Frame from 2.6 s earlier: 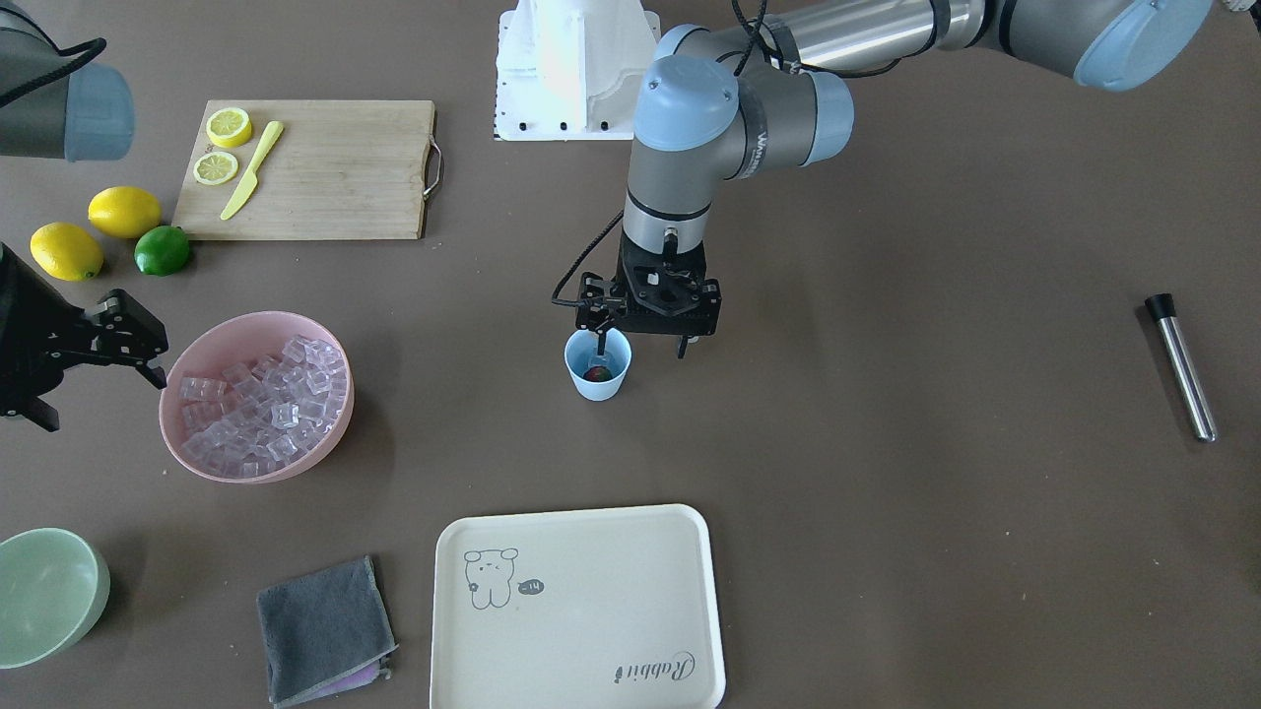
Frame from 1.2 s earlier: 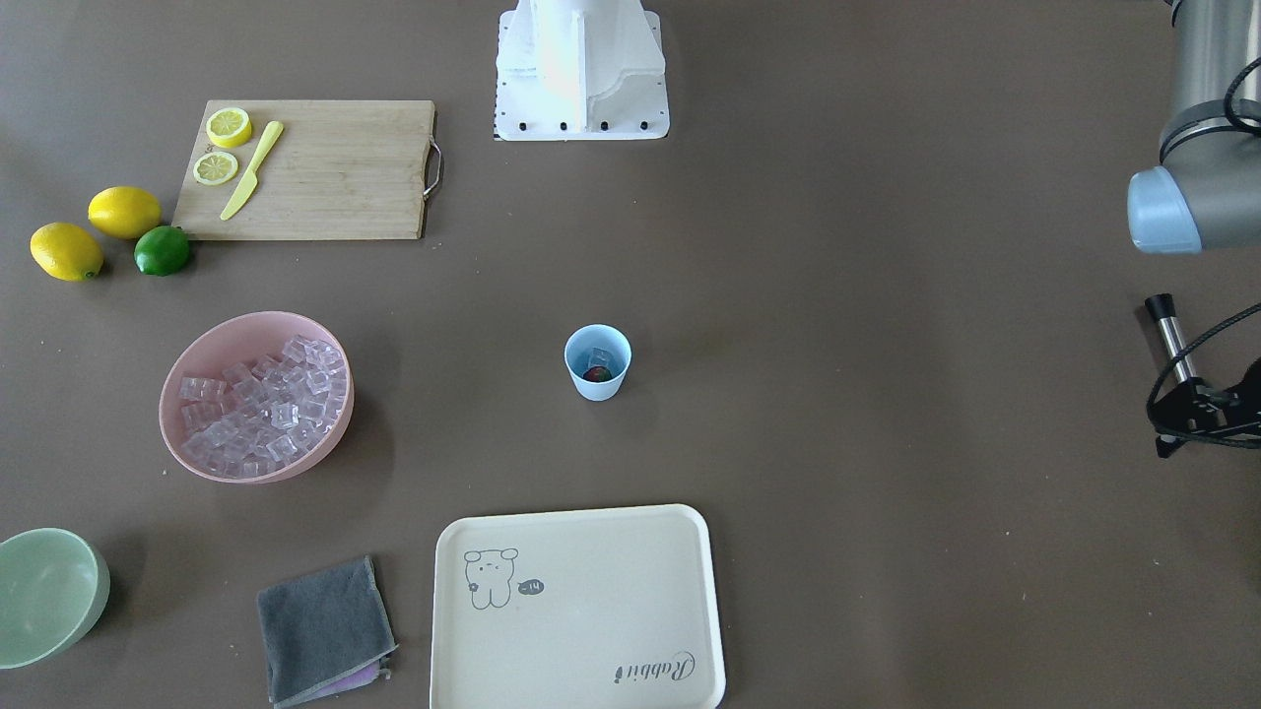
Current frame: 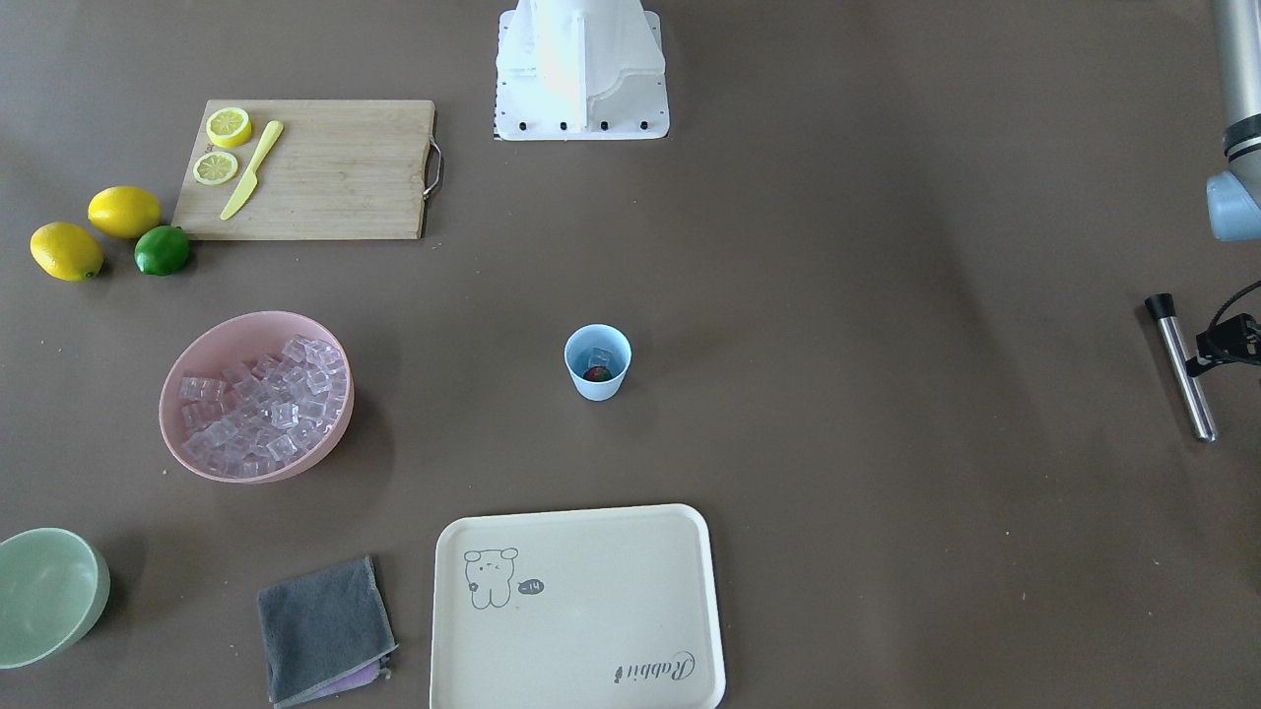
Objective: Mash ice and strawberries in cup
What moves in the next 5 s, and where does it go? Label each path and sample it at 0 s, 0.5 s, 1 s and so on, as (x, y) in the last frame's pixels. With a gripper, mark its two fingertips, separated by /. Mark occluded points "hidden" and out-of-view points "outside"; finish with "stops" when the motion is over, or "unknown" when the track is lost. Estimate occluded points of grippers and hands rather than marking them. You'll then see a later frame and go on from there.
steel muddler with black tip: (1182, 366) (1182, 366) (1182, 366) (1182, 366) (1182, 366) (1182, 366) (1184, 368) (1191, 374) (1197, 380) (1124, 387) (989, 396)
robot's left gripper: outside/(1193, 367) outside/(1197, 374) (1254, 386)/(1184, 374) (1242, 383)/(1174, 373) (1240, 378)/(1173, 368) (1225, 379)/(1171, 371) (1216, 380)/(1170, 373) (1194, 380)/(1171, 377) (1193, 384)/(1172, 380) (1236, 426)/(1212, 423) (1247, 492)/(1220, 494)

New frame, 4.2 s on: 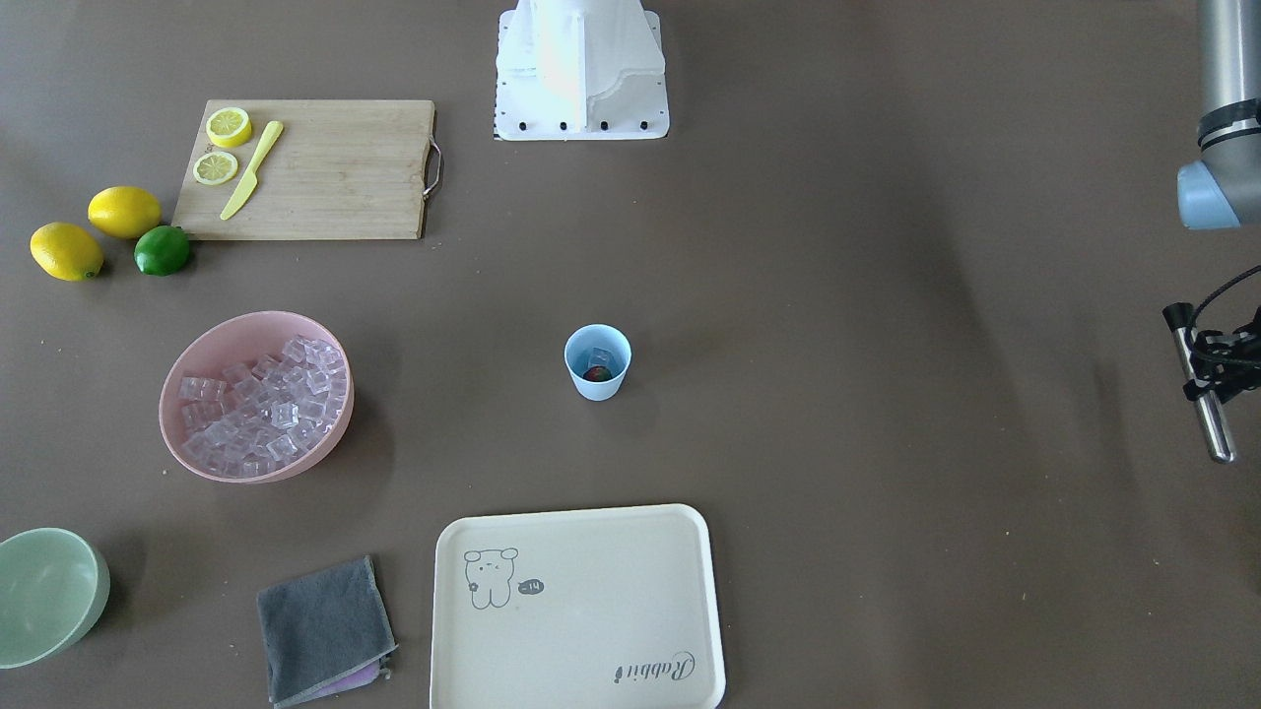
steel muddler with black tip: (1200, 382) (1065, 391) (929, 399) (817, 395) (764, 356) (712, 317) (666, 293) (638, 304) (622, 316) (624, 328) (626, 340)
robot's left gripper: (1211, 395)/(1189, 392) (1258, 461)/(1232, 460) (1093, 484)/(1065, 485) (794, 411)/(765, 408) (717, 371)/(689, 366) (713, 299)/(684, 296) (684, 291)/(656, 289) (651, 294)/(624, 292) (641, 321)/(614, 319) (644, 327)/(617, 326) (646, 342)/(621, 341)

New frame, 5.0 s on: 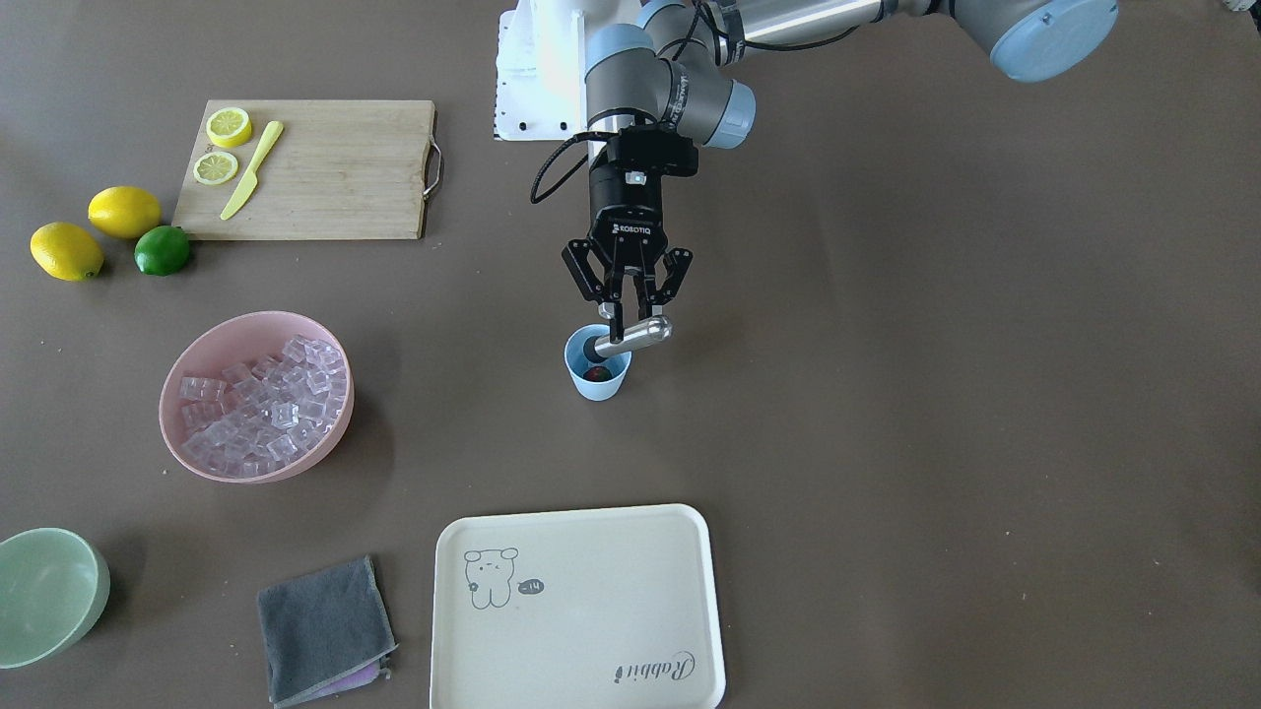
steel muddler with black tip: (627, 341) (622, 335) (617, 328) (611, 319) (606, 311) (660, 334) (816, 410) (1031, 404) (1087, 392) (1129, 380) (1118, 391)
robot's left gripper: (646, 343)/(621, 342) (644, 343)/(620, 342) (639, 327)/(613, 325) (647, 349)/(622, 349) (648, 352)/(624, 351) (634, 304)/(604, 299) (827, 419)/(800, 417) (1047, 424)/(1026, 424) (1119, 380)/(1098, 378) (1141, 393)/(1120, 390) (1202, 406)/(1145, 405)

